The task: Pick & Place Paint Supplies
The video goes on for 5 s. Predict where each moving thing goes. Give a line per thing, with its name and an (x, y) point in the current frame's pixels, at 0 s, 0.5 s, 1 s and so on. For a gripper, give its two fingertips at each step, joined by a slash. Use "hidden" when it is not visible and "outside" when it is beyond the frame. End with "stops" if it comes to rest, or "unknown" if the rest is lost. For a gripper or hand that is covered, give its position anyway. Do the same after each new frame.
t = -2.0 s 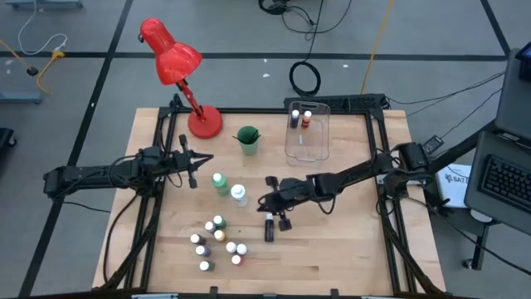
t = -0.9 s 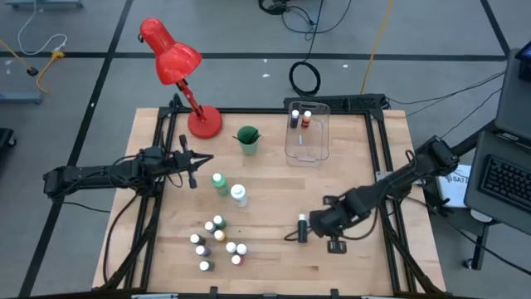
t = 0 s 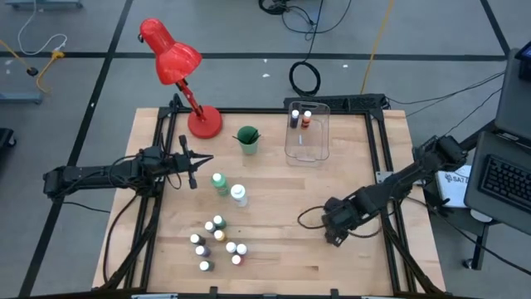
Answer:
black paint bottle with white cap: hidden hidden hidden hidden hidden (307, 119) (303, 121) (301, 127) (302, 139) (301, 154) (298, 164)
robot's left gripper: (214, 156)/(214, 157) (214, 156)/(214, 157) (214, 157)/(214, 158) (214, 157)/(214, 159) (214, 157)/(214, 158) (214, 156)/(214, 157) (214, 157)/(214, 158) (213, 153)/(214, 154) (231, 145)/(231, 146) (284, 143)/(284, 156) (298, 155)/(294, 169)
robot's right gripper: (338, 235)/(344, 227) (334, 229)/(346, 224) (346, 229)/(353, 224) (331, 221)/(335, 217) (296, 179)/(298, 171) (308, 108)/(313, 102) (301, 117)/(304, 111) (297, 124)/(298, 117) (299, 142)/(298, 134) (297, 155)/(295, 146) (296, 166)/(293, 158)

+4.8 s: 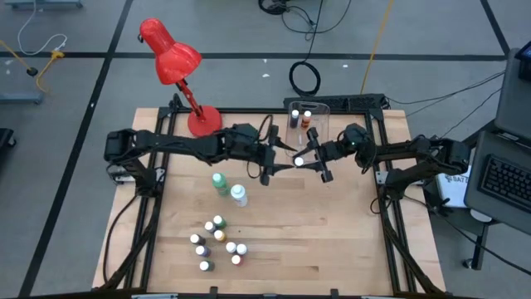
black paint bottle with white cap: (299, 162) (297, 167) (294, 168) (290, 164) (288, 159) (293, 149) (305, 135) (306, 130) (295, 132) (294, 138) (300, 137)
robot's left gripper: (296, 151)/(293, 166) (297, 154)/(293, 168) (295, 165)/(288, 178) (299, 162)/(293, 176) (295, 158)/(289, 172) (280, 155)/(274, 169) (245, 182)/(236, 195) stops
robot's right gripper: (296, 164)/(293, 156) (296, 171)/(293, 163) (292, 170)/(289, 162) (285, 164)/(284, 156) (284, 164)/(283, 156) (286, 155)/(286, 147) (308, 130)/(309, 123) (301, 130)/(302, 124) (294, 127)/(294, 121) (291, 131)/(291, 122) (301, 163)/(299, 157)

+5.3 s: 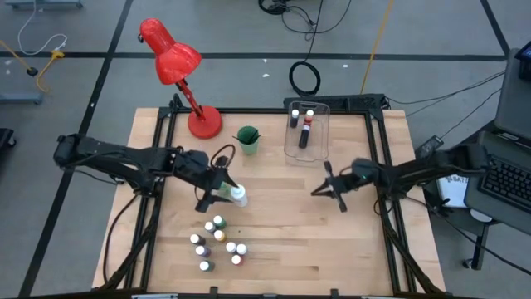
dark brown paint bottle with white cap: (198, 239) (198, 239) (198, 239) (198, 239) (198, 239) hidden hidden hidden hidden (216, 215) (275, 163)
robot's left gripper: (238, 187)/(232, 201) (202, 204)/(200, 219) (191, 227)/(189, 242) (194, 228)/(192, 243) (196, 230)/(194, 244) (197, 232)/(195, 246) (197, 232)/(195, 246) (196, 231)/(195, 240) (193, 231)/(192, 237) (216, 198)/(215, 204) (290, 147)/(290, 153)

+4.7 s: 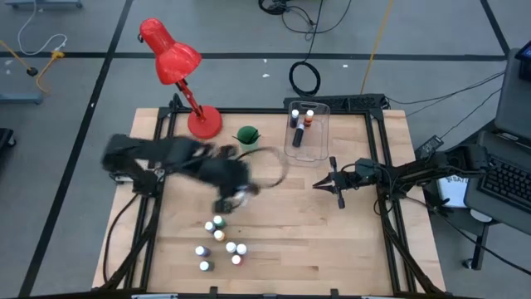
dark brown paint bottle with white cap: (244, 195) (296, 141) (296, 140) (298, 145) stops
robot's left gripper: (245, 179)/(245, 185) (290, 135)/(291, 140) (291, 132)/(291, 137) (291, 142)/(290, 147) (291, 142)/(290, 147) (293, 138)/(291, 147) (280, 131)/(279, 140) (207, 154)/(208, 159) (193, 172)/(194, 172) (202, 186)/(202, 186) (212, 194)/(212, 194)

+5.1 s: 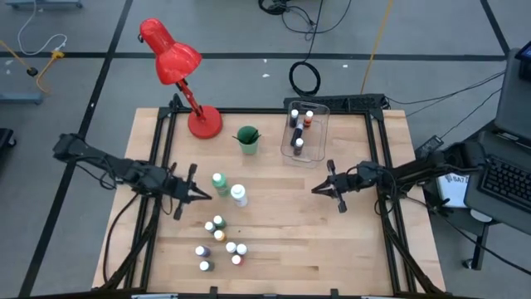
large white paint bottle: (239, 195) (239, 195) (239, 195) (239, 195) (239, 195) (239, 195) (239, 195) (239, 195) (238, 196) (243, 191) (279, 158)
robot's left gripper: (212, 198)/(212, 198) (217, 172)/(217, 172) stops
robot's right gripper: (311, 191)/(311, 190) (279, 184)/(279, 183) (252, 197)/(251, 182) (241, 194)/(239, 178) (238, 196)/(236, 181) (236, 194)/(235, 179) (237, 196)/(235, 187) (237, 192)/(235, 182) (232, 194)/(230, 183) (233, 199)/(232, 193) (269, 153)/(270, 146)

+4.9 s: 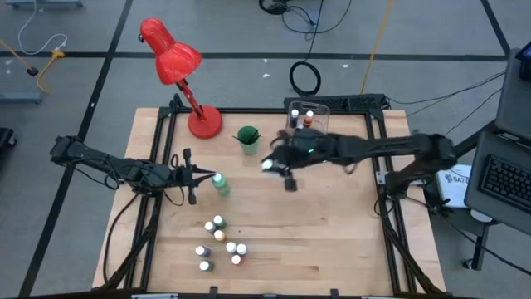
large white paint bottle: (270, 168) (316, 119) (321, 119) (317, 115) stops
robot's right gripper: (261, 169)/(261, 162) (308, 111)/(311, 105) (318, 105)/(321, 101) (313, 102)/(317, 99) (313, 95)/(323, 87) (300, 122)/(304, 107) (272, 167)/(273, 153) (232, 172)/(231, 163) (220, 184)/(218, 167) stops

